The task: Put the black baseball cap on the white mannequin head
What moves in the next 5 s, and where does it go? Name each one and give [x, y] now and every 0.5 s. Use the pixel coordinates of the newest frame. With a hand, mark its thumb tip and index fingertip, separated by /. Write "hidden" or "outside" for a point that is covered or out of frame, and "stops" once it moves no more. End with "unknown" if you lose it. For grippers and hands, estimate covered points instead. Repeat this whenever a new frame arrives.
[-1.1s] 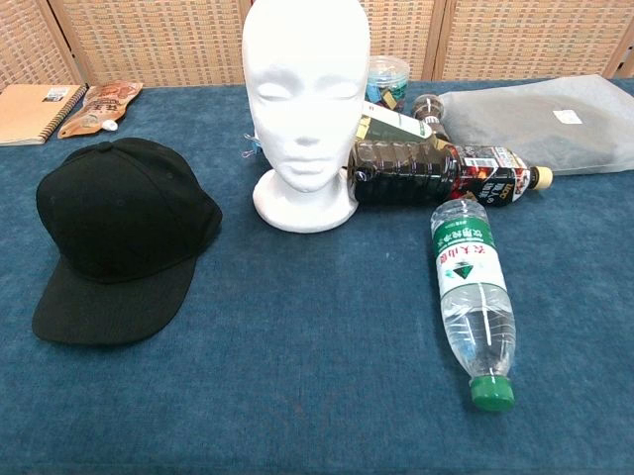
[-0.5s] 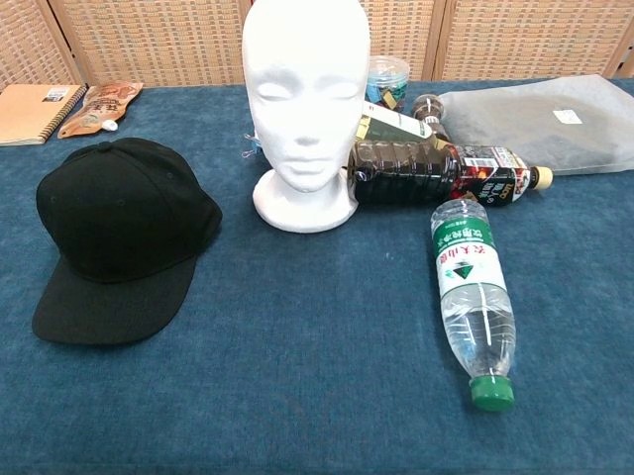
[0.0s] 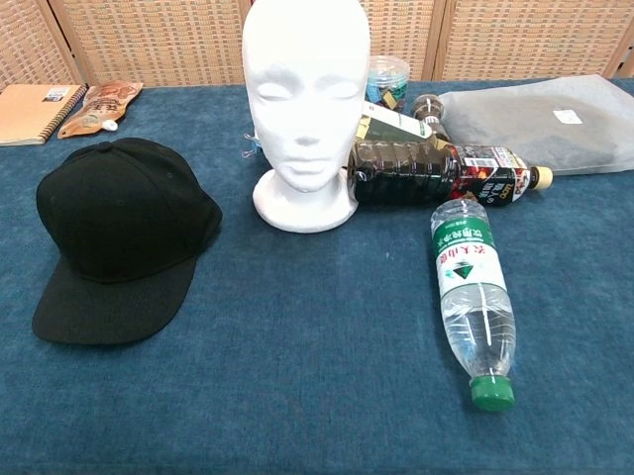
black baseball cap: [124, 240] [124, 240] [124, 240] [126, 237] [134, 219] [155, 175] [170, 151] [177, 143] [167, 127] [145, 67] [137, 8]
five-fingered robot hand: outside outside [36, 348]/[12, 319] [83, 346]/[62, 321] [100, 321]/[77, 296] [121, 242]/[91, 215] [143, 196]/[121, 167] [155, 182]/[147, 156] [140, 158]/[134, 135] [112, 83]/[104, 61] [101, 13]/[94, 0]

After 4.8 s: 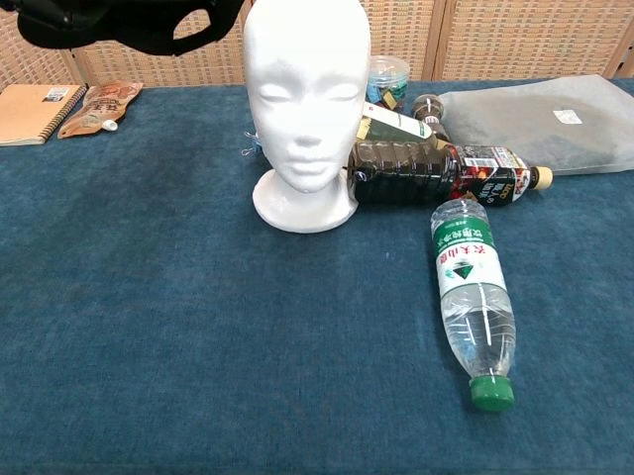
black baseball cap: [137, 8] hidden hidden [298, 0] [304, 2] [307, 12] [299, 31] [292, 52] [293, 73] [295, 81] [295, 81]
five-fingered robot hand: [101, 13]/[94, 0] outside outside outside [242, 11]/[237, 2] [243, 47]/[241, 11] [229, 73]/[231, 10] [210, 100]/[233, 18] [162, 139]/[207, 52] [55, 165]/[96, 73] outside

